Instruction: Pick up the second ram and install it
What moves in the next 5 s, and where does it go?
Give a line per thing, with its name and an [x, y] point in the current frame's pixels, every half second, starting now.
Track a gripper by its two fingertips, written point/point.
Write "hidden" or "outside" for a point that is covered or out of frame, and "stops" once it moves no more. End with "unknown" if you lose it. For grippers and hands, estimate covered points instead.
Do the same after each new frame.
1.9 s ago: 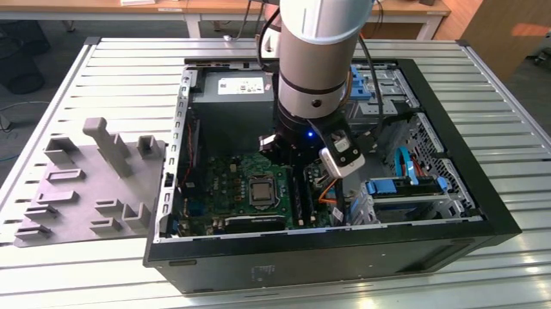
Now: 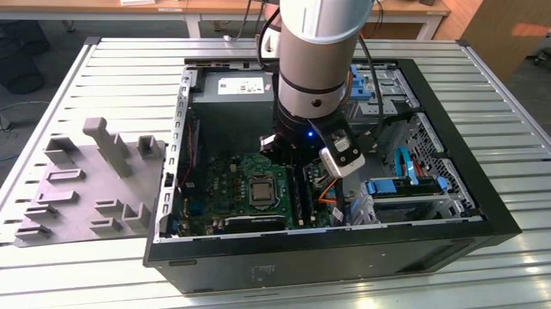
gripper: [299, 174]/[298, 174] [299, 174]/[298, 174] [298, 173]/[298, 173] [298, 170]/[298, 170] [297, 167]/[297, 167] [296, 163]/[296, 163] [296, 160]/[295, 160] stops

